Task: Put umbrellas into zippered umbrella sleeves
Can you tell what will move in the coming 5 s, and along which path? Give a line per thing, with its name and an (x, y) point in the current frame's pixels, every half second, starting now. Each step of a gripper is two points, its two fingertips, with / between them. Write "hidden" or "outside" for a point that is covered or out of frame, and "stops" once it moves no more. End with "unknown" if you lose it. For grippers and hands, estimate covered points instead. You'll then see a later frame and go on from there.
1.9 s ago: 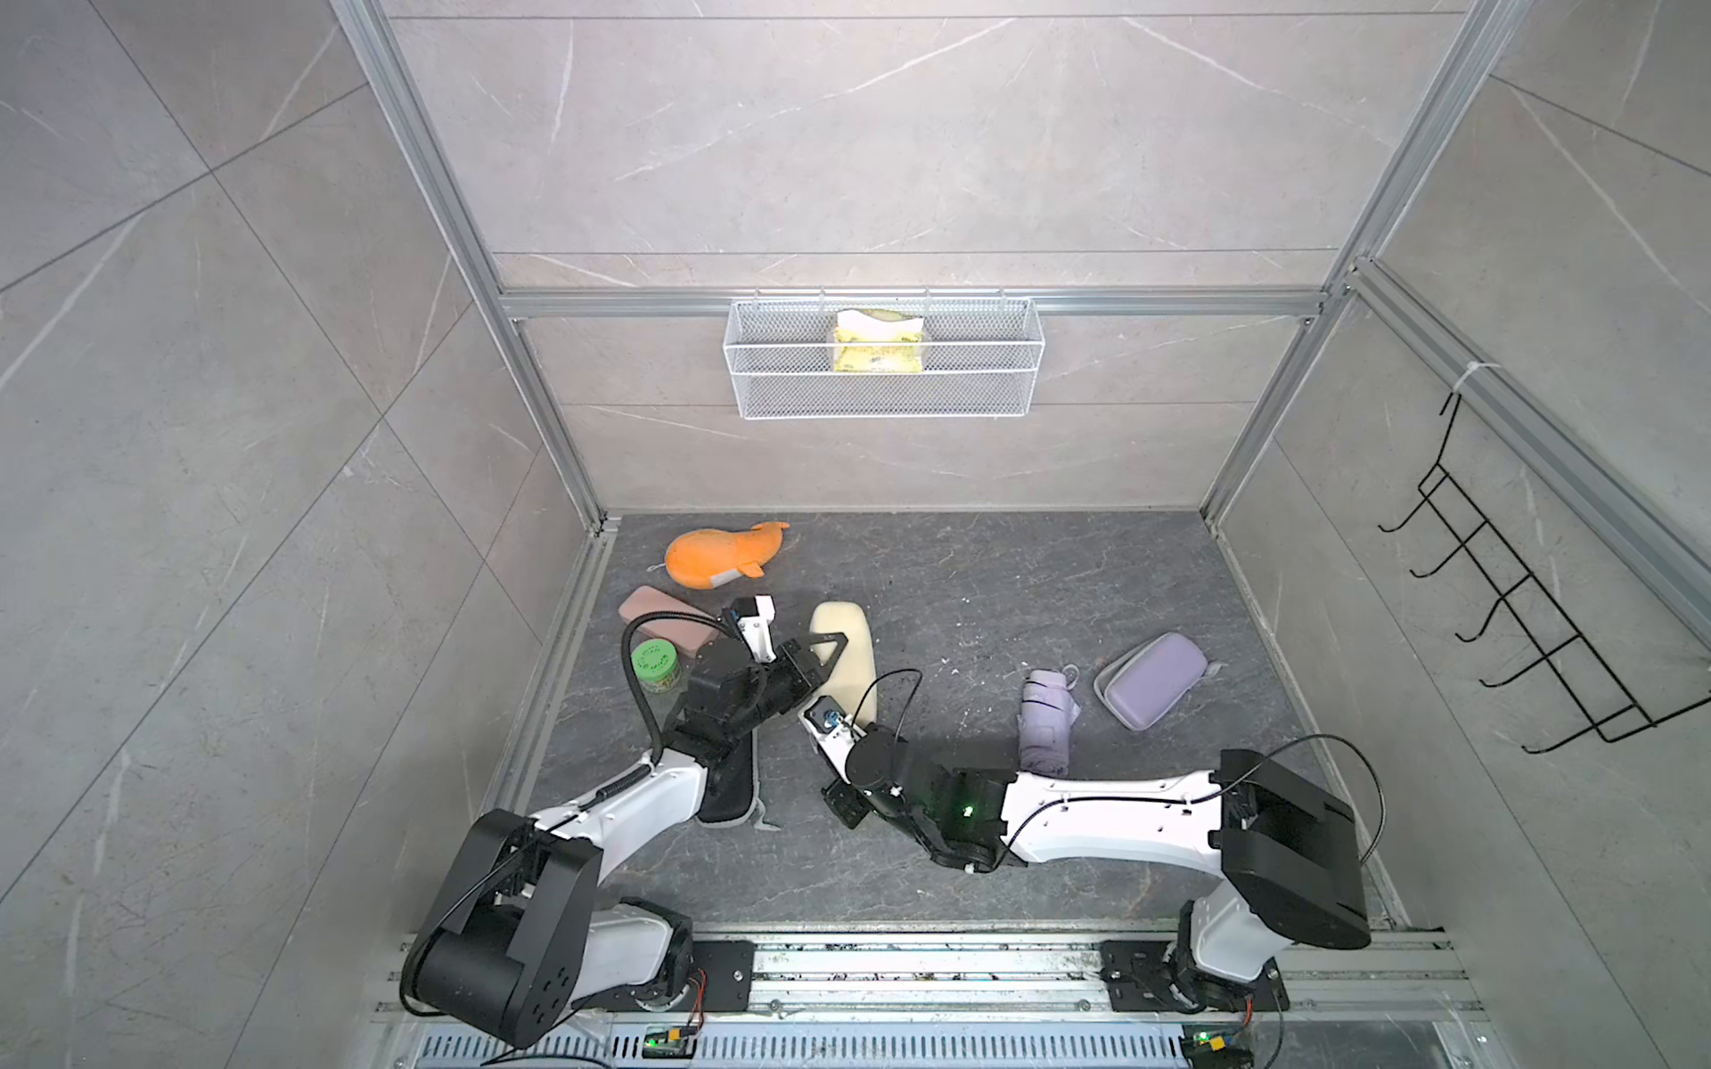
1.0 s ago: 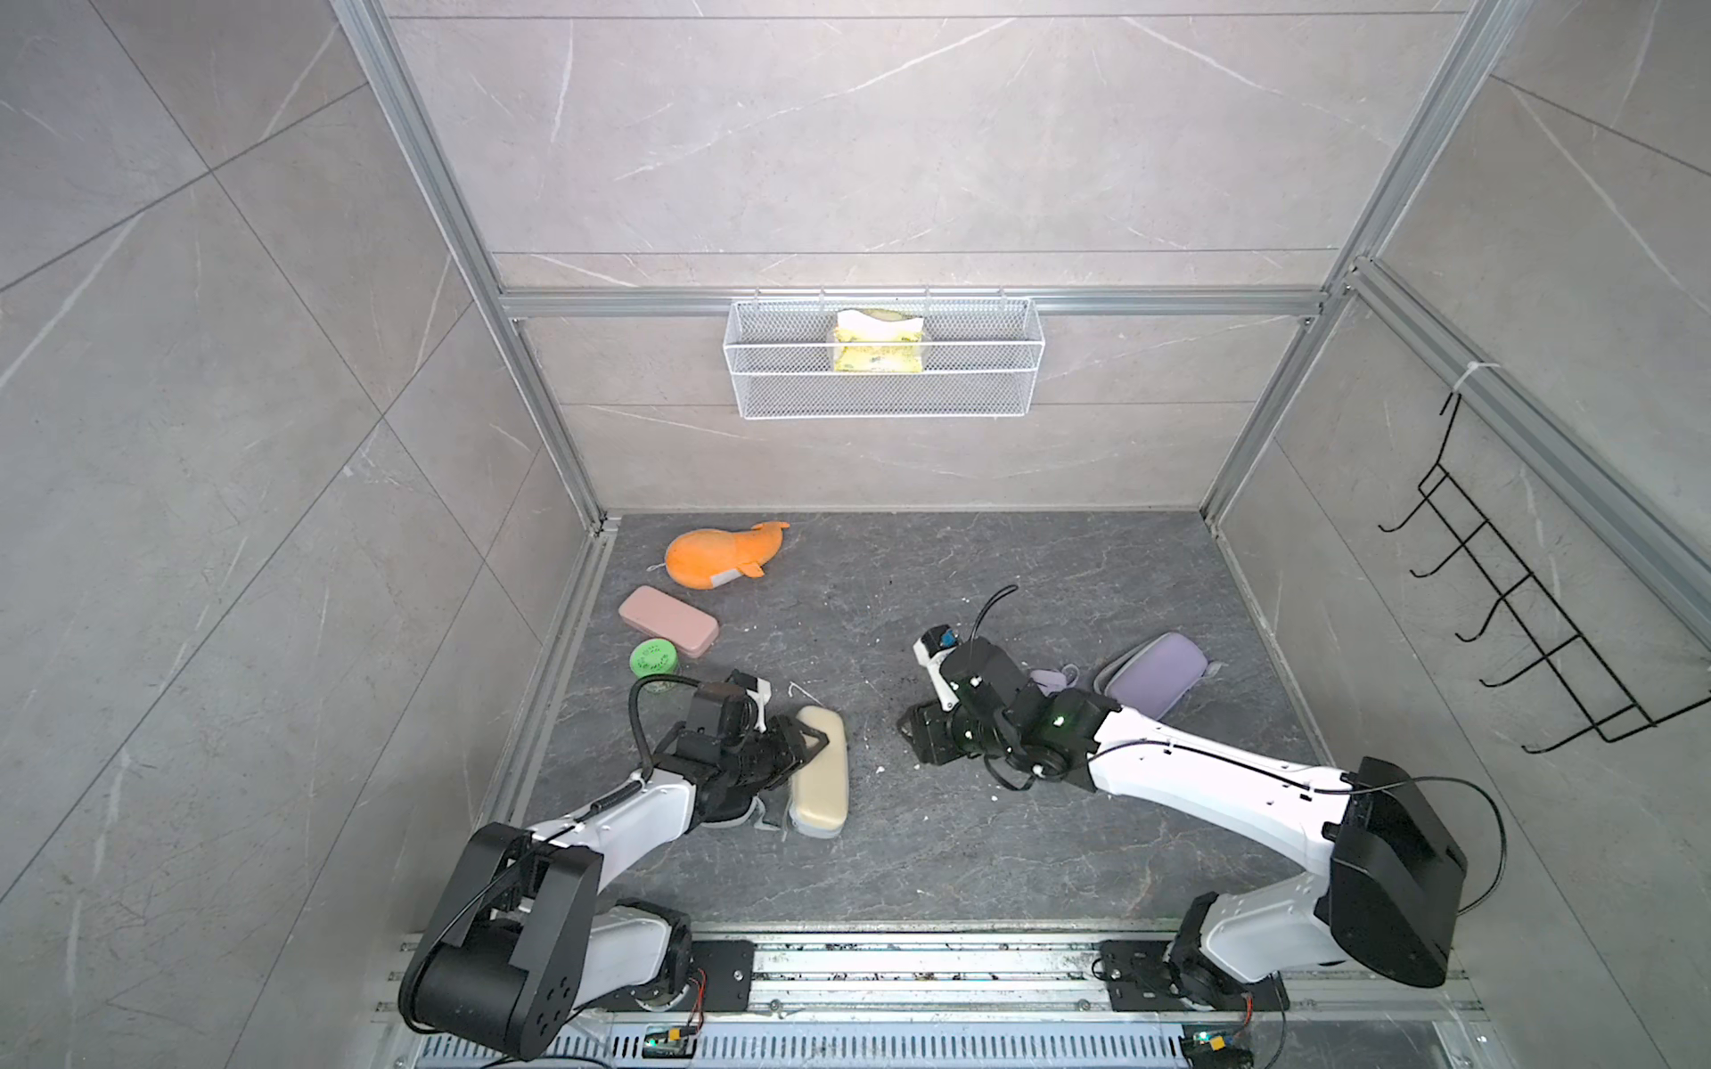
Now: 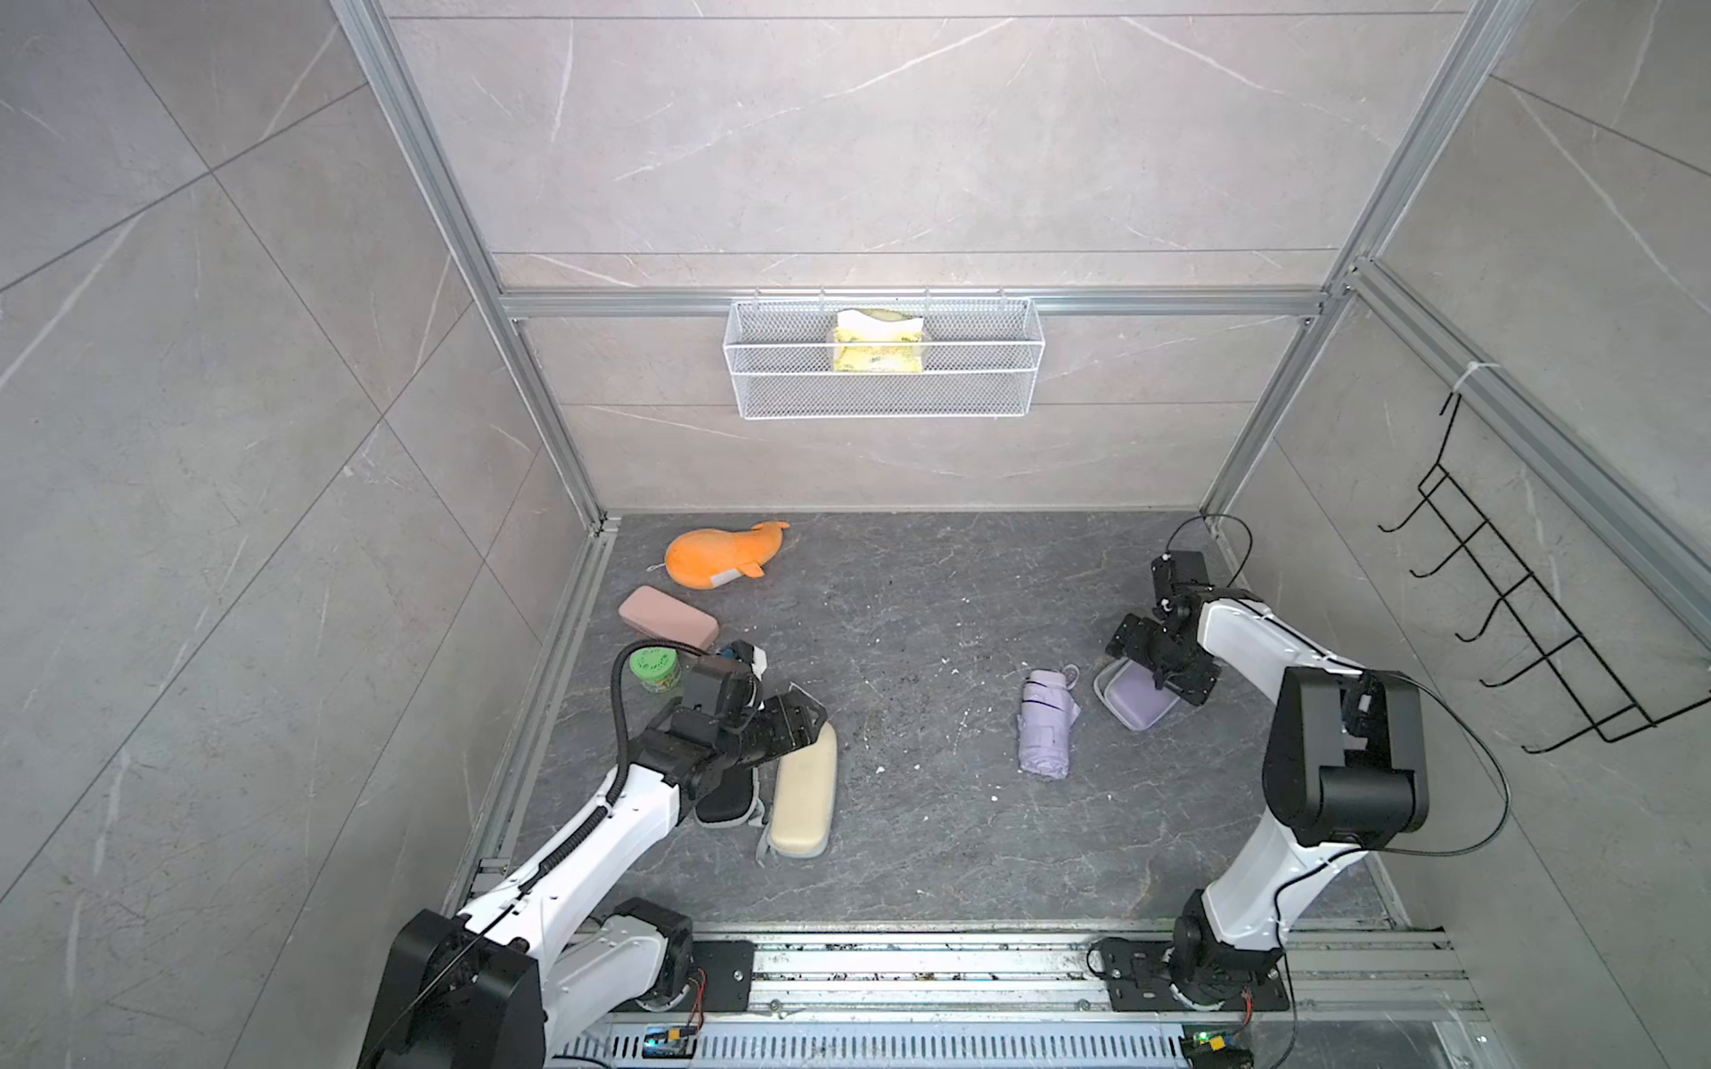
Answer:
purple zippered umbrella sleeve: (1147, 684) (1127, 673) (1027, 654) (936, 716) (935, 748) (930, 748) (930, 748) (932, 748) (936, 748) (957, 767) (960, 764)
folded purple umbrella: (1045, 724) (1045, 724) (1045, 724) (1045, 724) (1045, 724) (1045, 724) (1041, 722) (980, 726) (957, 834) (952, 775) (946, 767)
robot's left gripper: (782, 732)/(822, 715) (785, 727)/(824, 711) (822, 701)/(863, 688) (839, 699)/(877, 682) (855, 722)/(892, 707) (854, 723)/(892, 710) (864, 727)/(890, 715) (887, 737)/(901, 729) (898, 750)/(903, 747) (912, 763)/(913, 762) (915, 764)/(917, 763)
robot's right gripper: (1123, 657)/(1181, 691) (1132, 685)/(1158, 701) (1062, 650)/(1073, 653) (953, 722)/(965, 723) (963, 746)/(1006, 752) (1015, 718)/(1078, 715) (1017, 744)/(1060, 741) (995, 722)/(1021, 714) (955, 859)/(979, 853) (946, 794)/(969, 790) (937, 782)/(961, 778)

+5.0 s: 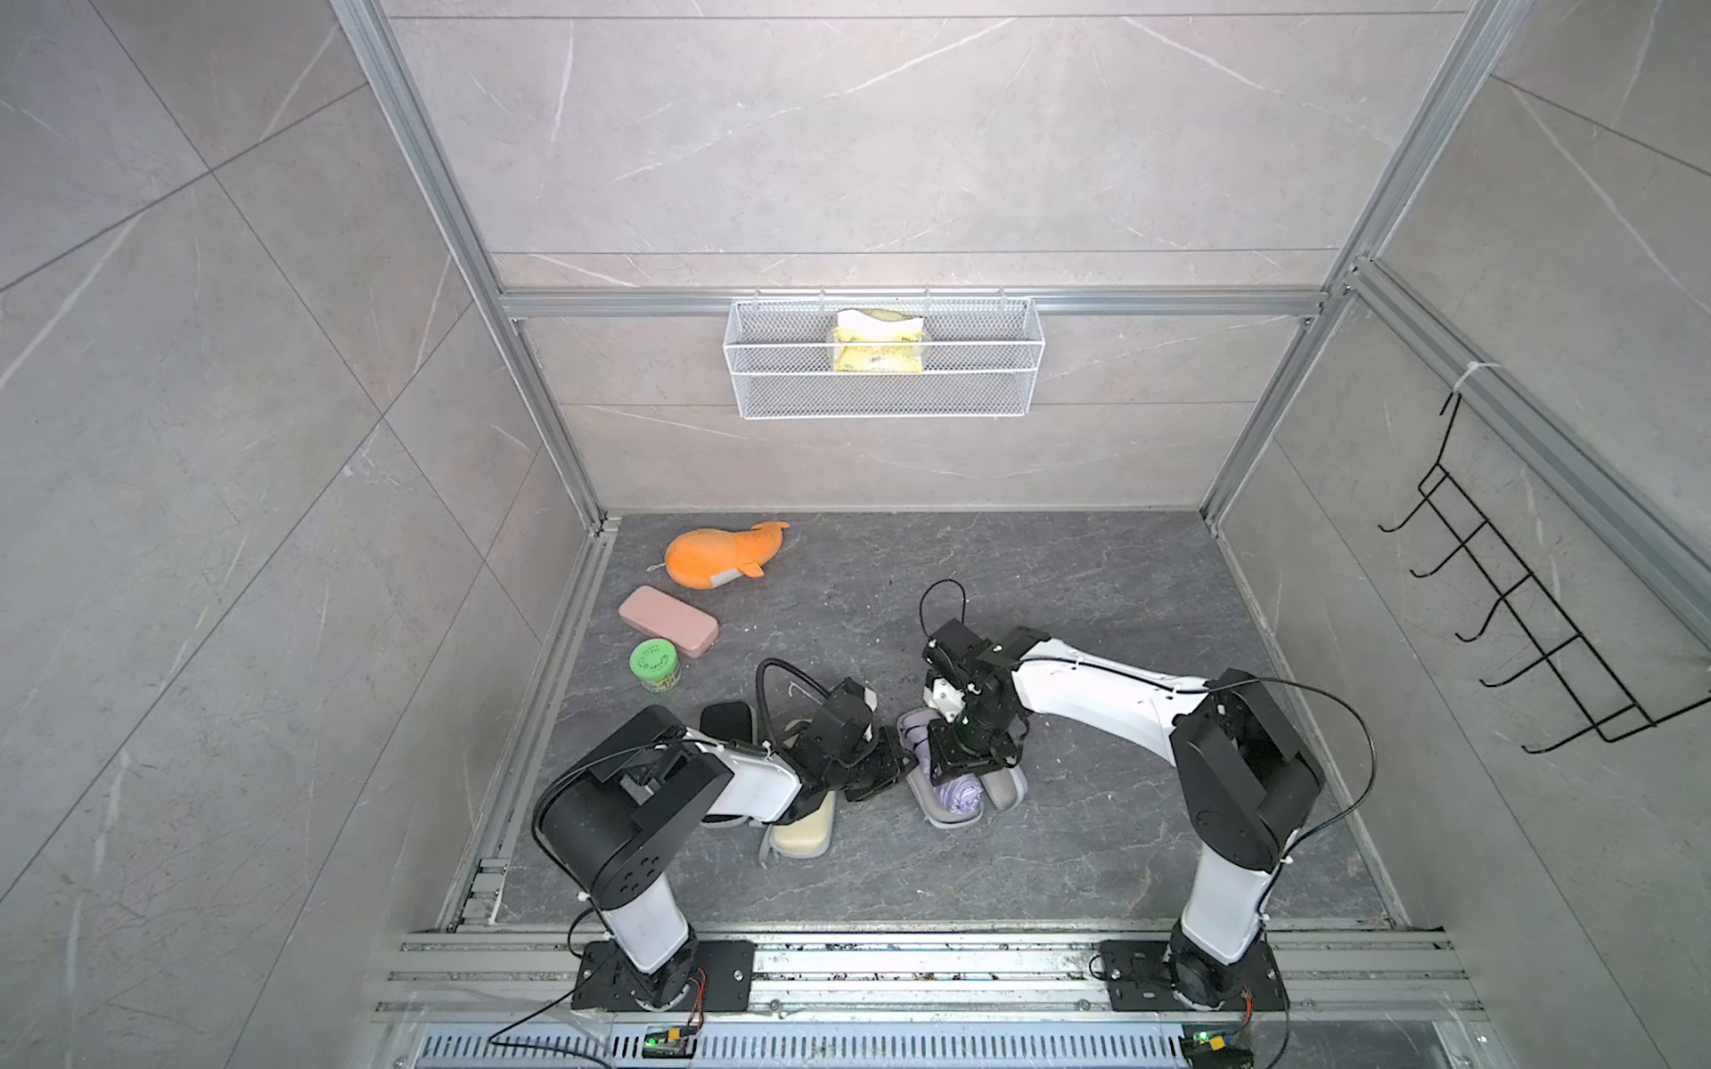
robot's right gripper: (937, 782)/(961, 778) (930, 790)/(972, 780) (979, 716)/(1022, 723) (947, 744)/(979, 756) (927, 767)/(959, 778) (923, 763)/(952, 777) (976, 763)/(995, 771) (948, 777)/(956, 781) (960, 790)/(990, 805) (953, 806)/(967, 812) (960, 788)/(966, 792)

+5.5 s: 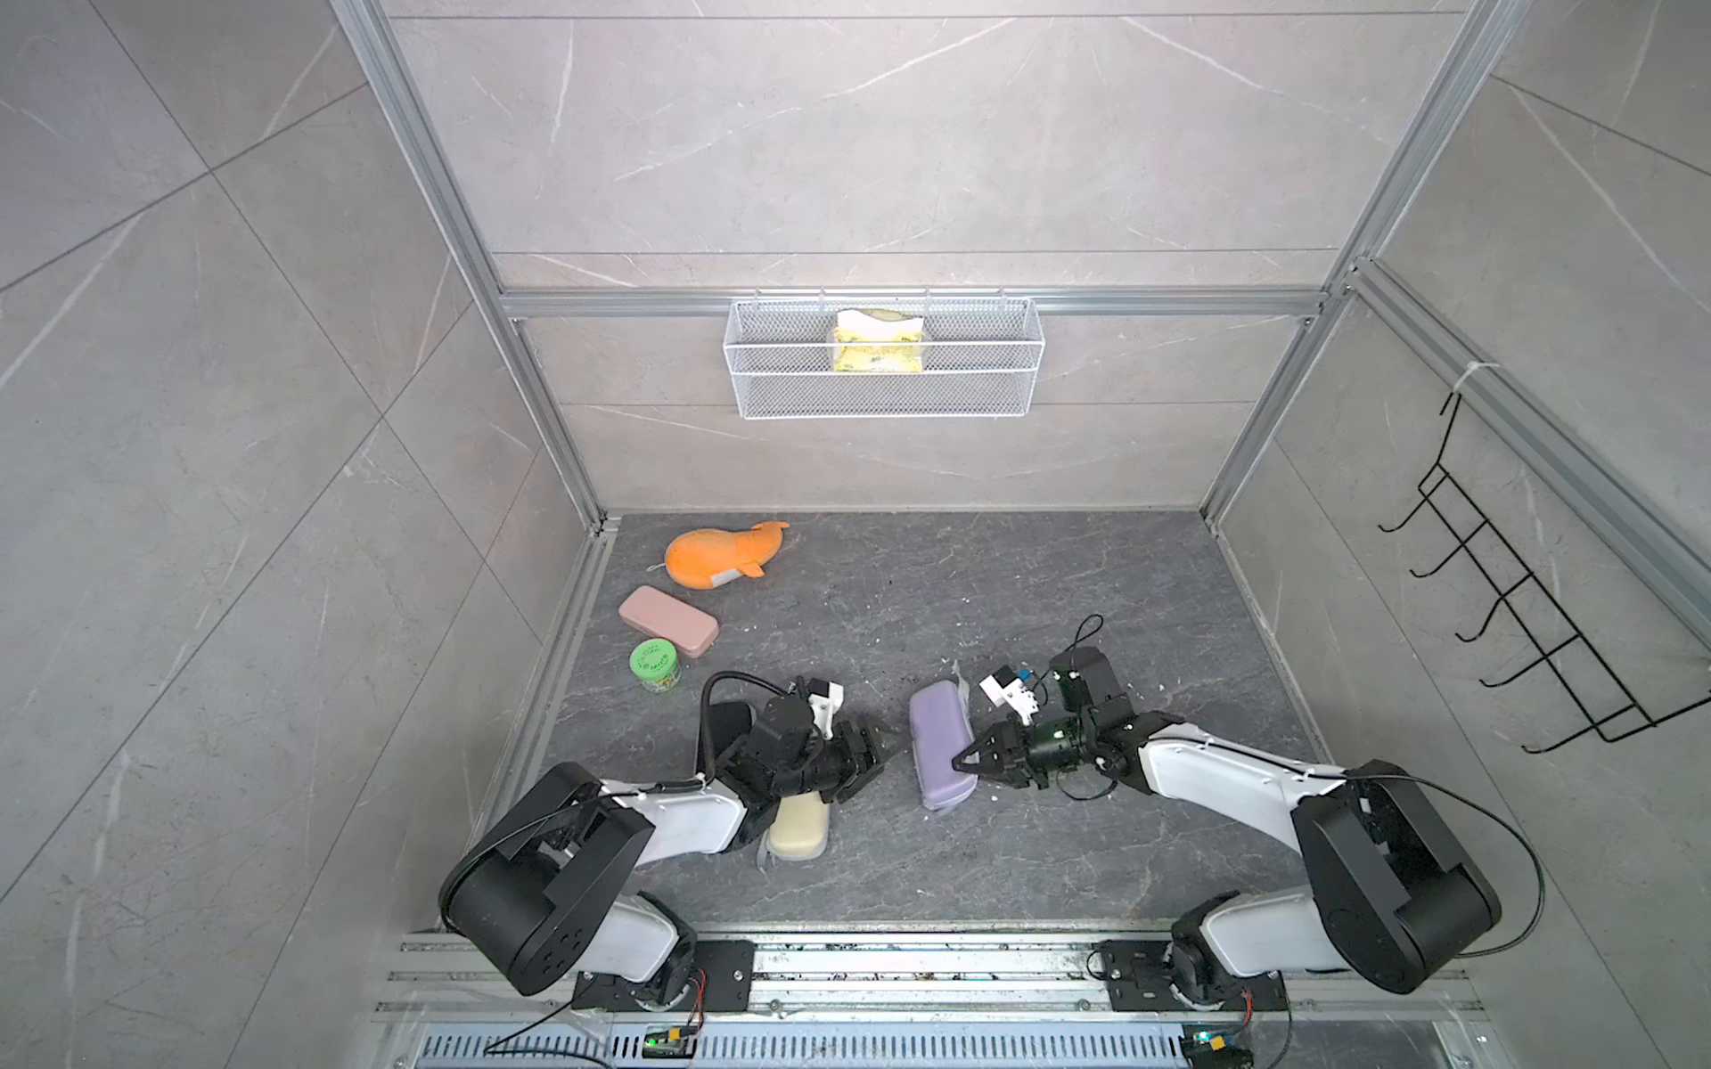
purple zippered umbrella sleeve: (941, 746) (956, 746) (973, 746) (977, 746) (980, 745) (975, 743) (966, 741) (942, 732) (912, 704) stops
robot's left gripper: (883, 766)/(909, 739) (898, 767)/(929, 741) (936, 759)/(960, 743) (946, 760)/(961, 749) (958, 757)/(966, 751) (936, 773)/(957, 752) (929, 766)/(951, 738) (944, 741)/(955, 727) (910, 685)/(917, 678) stops
robot's right gripper: (954, 765)/(958, 769) (960, 775)/(968, 781) (985, 769)/(1011, 780) (991, 775)/(1026, 793) (986, 780)/(996, 787) (983, 773)/(987, 777) (979, 766)/(982, 771) (960, 775)/(963, 779) (983, 692)/(993, 696) (964, 709)/(978, 691) (949, 711)/(960, 694)

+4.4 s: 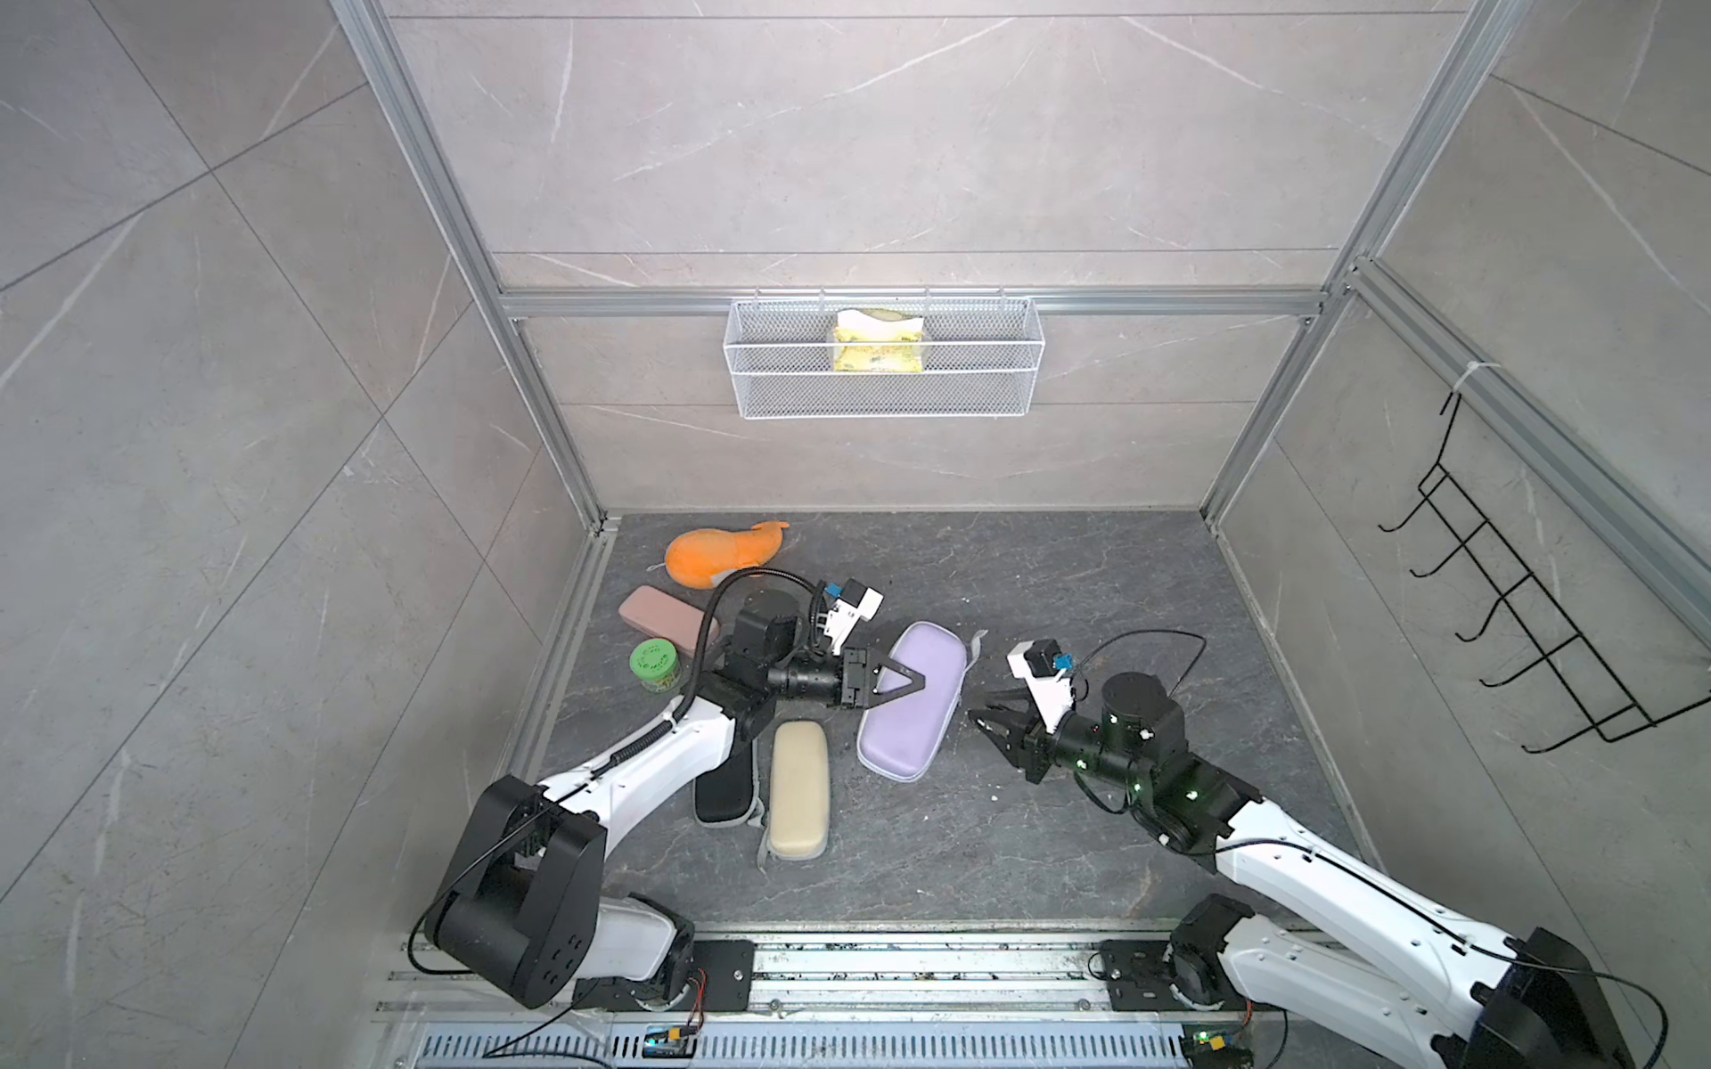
purple zippered umbrella sleeve: (912, 700) (909, 703) (911, 705) (903, 699) (892, 691) (870, 663) (845, 631) (864, 625) (898, 596) (889, 585) (882, 599)
robot's left gripper: (915, 684)/(921, 683) (912, 689)/(919, 687) (916, 689)/(922, 688) (916, 690)/(922, 688) (894, 679)/(900, 676) (868, 678)/(876, 673) (836, 618)/(844, 613) (855, 613)/(863, 608) (888, 586)/(895, 580) (880, 572)/(887, 564) (862, 597)/(881, 579)
robot's right gripper: (969, 714)/(983, 699) (949, 713)/(960, 696) (943, 710)/(952, 697) (944, 703)/(944, 701) (924, 738)/(925, 736) (872, 778)/(873, 776) (905, 763)/(927, 734) (907, 691)/(946, 691) (903, 639)/(922, 656) (911, 622)/(914, 630) (909, 630)/(912, 637)

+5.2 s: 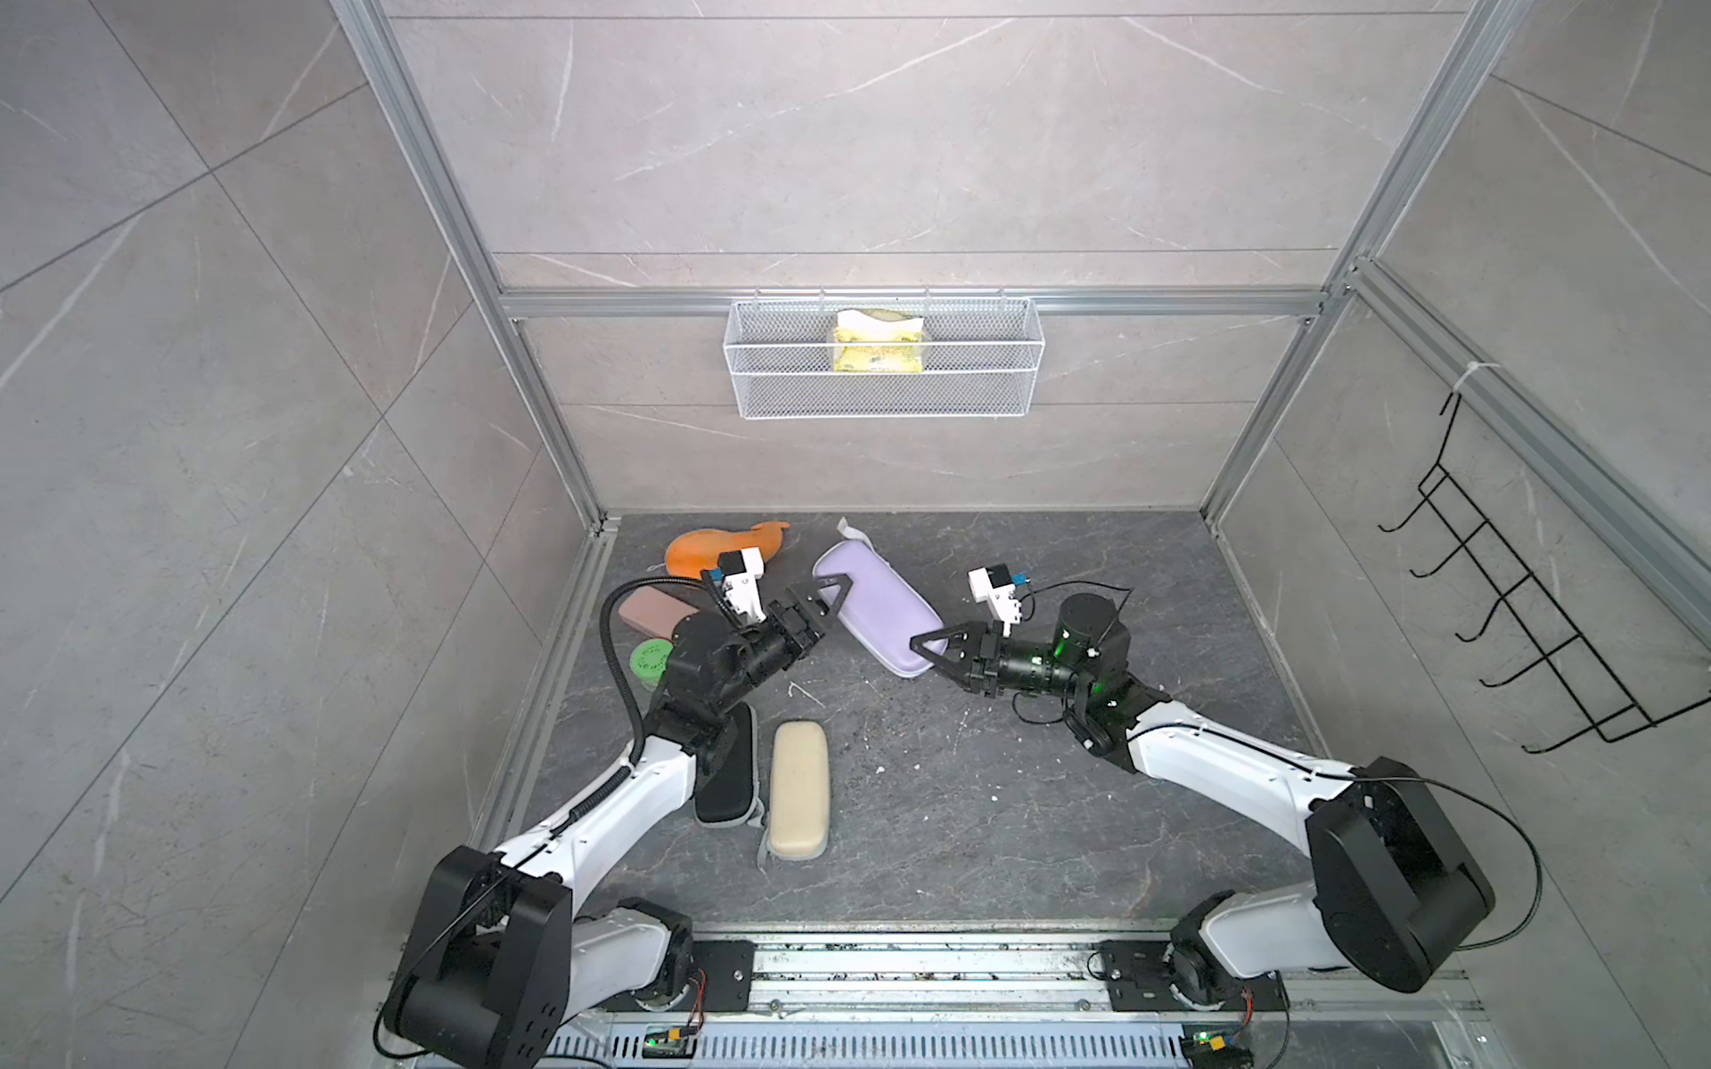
robot's left gripper: (834, 602)/(851, 582) (850, 609)/(859, 598) (854, 600)/(860, 592) (841, 598)/(847, 591) (833, 600)/(839, 592) (838, 600)/(844, 592) (839, 600)/(844, 591) (838, 599)/(843, 591) (850, 599)/(857, 591) (826, 572)/(834, 563) (839, 564)/(846, 557)
robot's right gripper: (911, 644)/(913, 650) (907, 663)/(908, 668) (907, 653)/(910, 659) (928, 638)/(938, 649) (953, 657)/(969, 652) (927, 679)/(939, 664) (909, 664)/(918, 651) (910, 664)/(910, 662) (901, 698)/(902, 697) (862, 728)/(882, 704) (942, 684)/(965, 669)

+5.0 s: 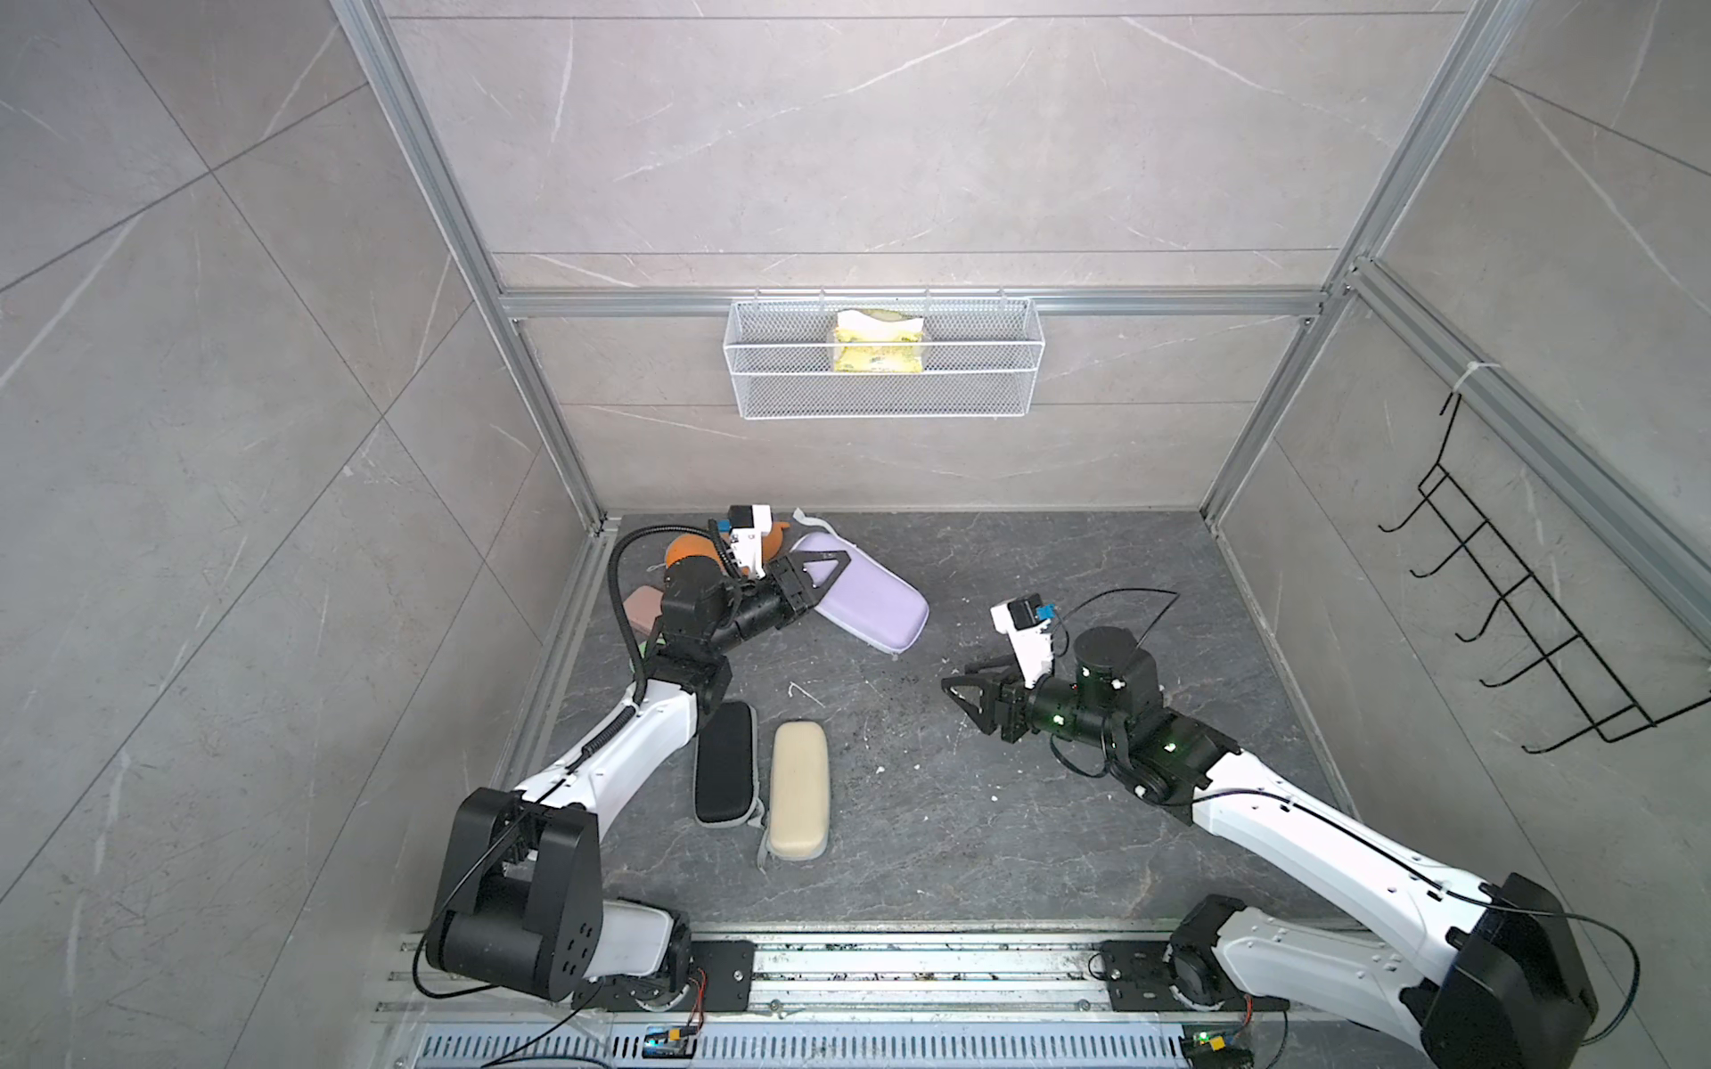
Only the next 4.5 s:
purple zippered umbrella sleeve: (861, 591) (878, 610) (890, 615) (887, 629) (880, 664) (875, 677) (870, 672) (865, 666) (867, 660) (872, 652)
robot's left gripper: (839, 564)/(846, 557) (849, 588)/(855, 580) (873, 592)/(879, 583) (773, 605)/(803, 587) (809, 645)/(840, 635) (854, 666)/(870, 664) (869, 663)/(873, 663) (845, 654)/(849, 652) (844, 637)/(848, 633) (850, 634)/(854, 630)
robot's right gripper: (942, 684)/(965, 669) (918, 643)/(935, 651) (909, 620)/(913, 631) (911, 608)/(914, 614) (899, 669)/(903, 667) (896, 670)/(898, 670) (892, 645)/(901, 647) (956, 667)/(977, 661) (943, 681)/(963, 661) (934, 671)/(953, 652)

